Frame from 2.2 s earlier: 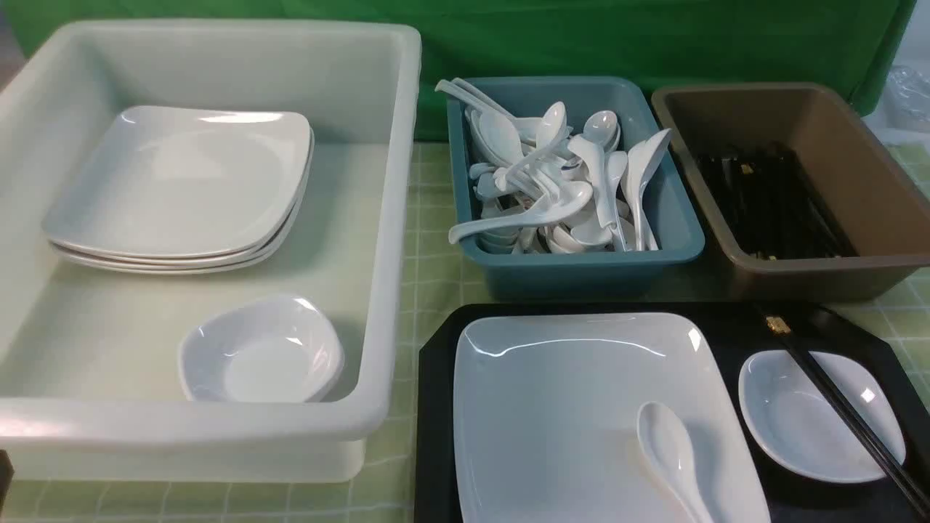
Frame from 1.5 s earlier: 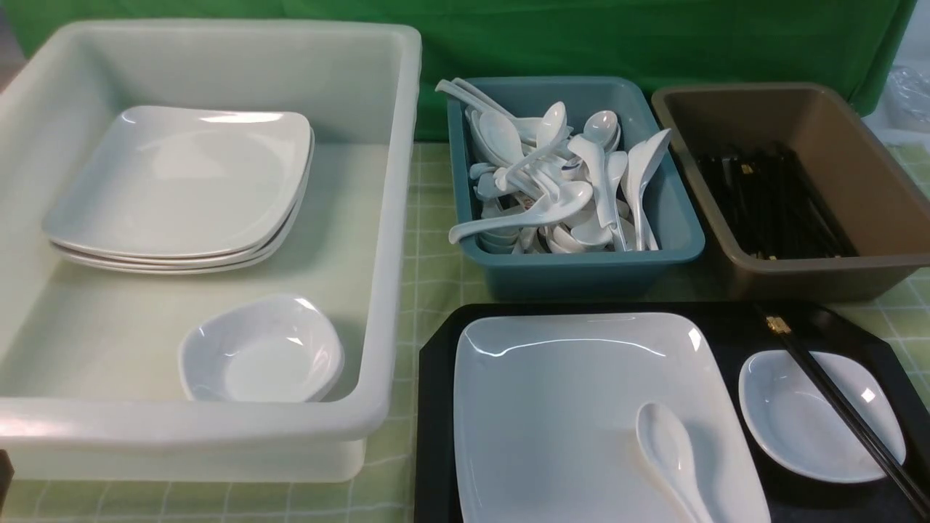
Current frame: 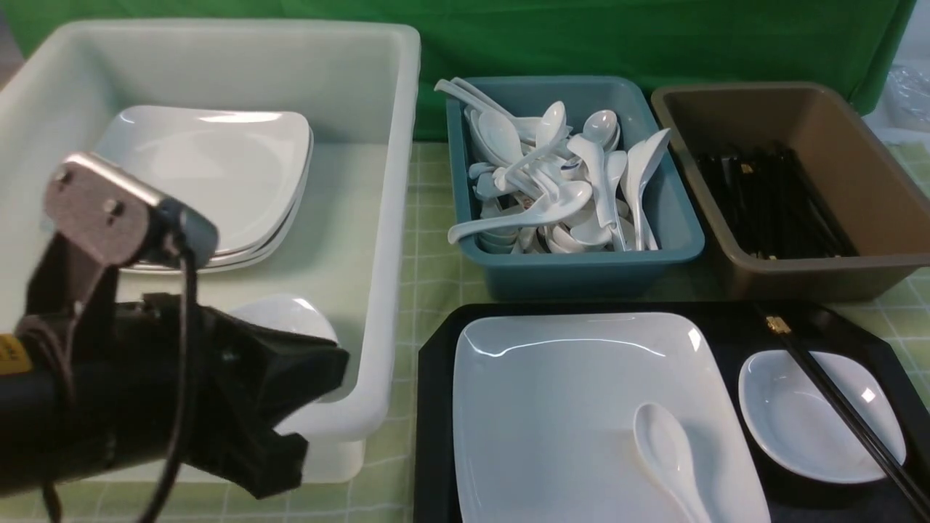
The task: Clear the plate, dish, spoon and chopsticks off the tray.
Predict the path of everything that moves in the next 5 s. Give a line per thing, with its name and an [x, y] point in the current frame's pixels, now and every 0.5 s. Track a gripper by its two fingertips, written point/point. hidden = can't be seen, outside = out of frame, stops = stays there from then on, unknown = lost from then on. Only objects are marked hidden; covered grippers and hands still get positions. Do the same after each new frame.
black chopsticks: [849, 415] [849, 415] [849, 415] [849, 415] [846, 413] [831, 346] [806, 109] [784, 150] [761, 208] hidden hidden
small white dish: [821, 415] [821, 415] [821, 415] [821, 415] [821, 415] [821, 415] [821, 415] [821, 415] [821, 415] [800, 344] [779, 273]
robot's left gripper: [328, 359]/[330, 360] [363, 334]/[365, 336] [318, 354]/[320, 356] [284, 365]/[286, 368] [284, 370]/[287, 373] [269, 284]/[271, 287] [247, 217]/[250, 220] [249, 231]/[252, 233] [256, 275]/[258, 278] [256, 279]/[259, 282] [255, 287]/[257, 290]
robot's right gripper: outside outside [843, 335]/[877, 328] [790, 350]/[837, 339] [778, 370]/[808, 362] [770, 339]/[781, 333] [805, 18]/[818, 21] [802, 60]/[852, 59] [790, 406]/[830, 370] [744, 424]/[773, 392] [753, 378]/[758, 372]

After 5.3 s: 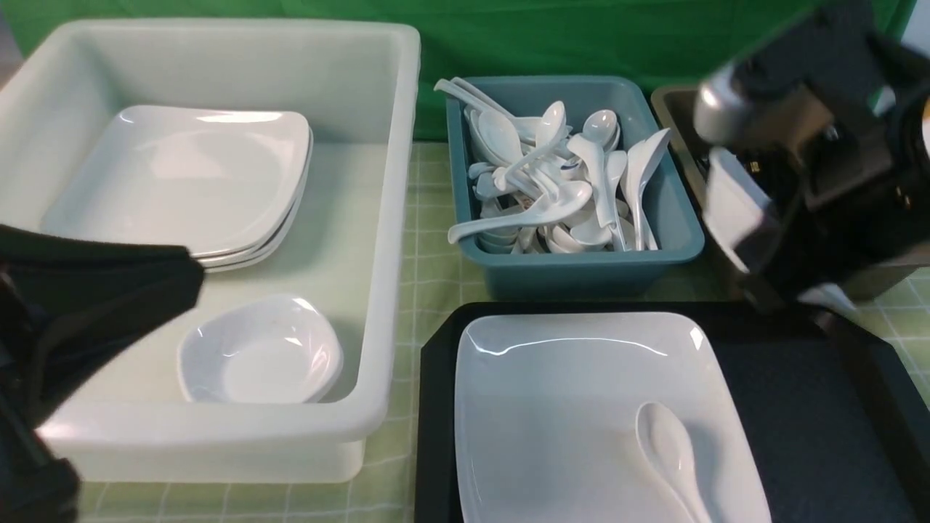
small white dish: [767, 235] [511, 279] [270, 348] [257, 345] stops
white soup spoon: [673, 461] [673, 461] [673, 461] [673, 461] [673, 461] hidden [673, 461] hidden [650, 259] [563, 168] [557, 165]
robot's left gripper: [194, 274]/[196, 277] outside outside outside [277, 415]/[279, 417] outside [691, 506]/outside [652, 511]/outside [664, 287]/[676, 295] [553, 119]/[599, 132] [574, 295]/[576, 298]
robot's right gripper: [716, 196]/[723, 190] [162, 235]/[167, 225] [176, 311]/[188, 280] [229, 180]/[259, 141] [745, 273]/[759, 260] outside outside outside outside outside outside

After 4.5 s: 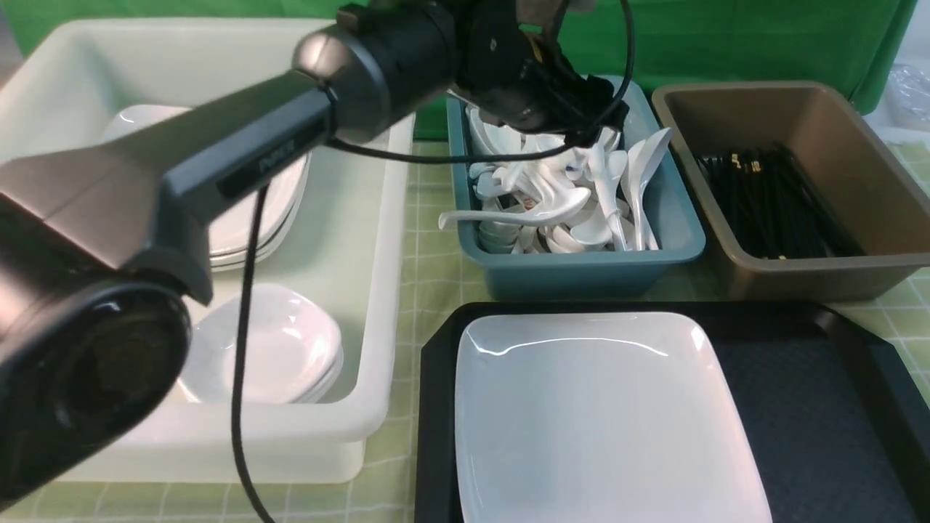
white square plate: [602, 430] [602, 430] [603, 427] [605, 423] [615, 422] [629, 367] [497, 91] [168, 151] [163, 163] [171, 172] [176, 177]
robot's left gripper: [549, 120]/[598, 134] [578, 313]/[580, 315] outside [497, 508]/outside outside [553, 487]/[552, 494] [410, 123]/[411, 129] [204, 171]/[206, 174] [221, 200]/[223, 203] [216, 184]/[253, 241] [218, 83]/[244, 98]
robot's right gripper: outside outside outside outside outside outside outside outside outside outside [927, 236]/outside

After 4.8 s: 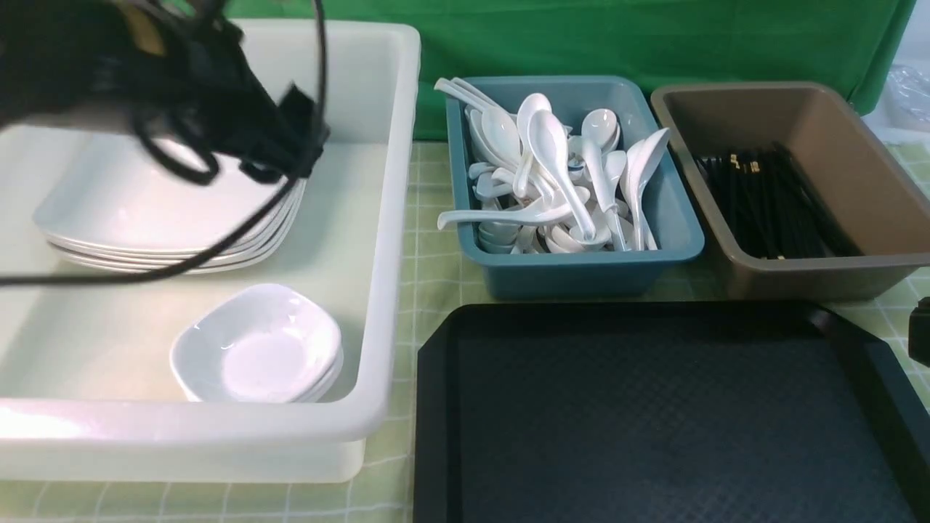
robot's left gripper: [245, 84]/[313, 133] [137, 203]/[139, 204] [159, 304]/[160, 305] [181, 383]/[183, 384] [183, 393]/[185, 394] [183, 393]/[185, 394] [183, 393]/[185, 394] outside [4, 467]/[5, 467] [0, 461]/[2, 461] [0, 461]/[2, 461]
robot's right gripper: [928, 235]/outside [925, 238]/outside [922, 240]/outside outside outside outside outside outside outside stops

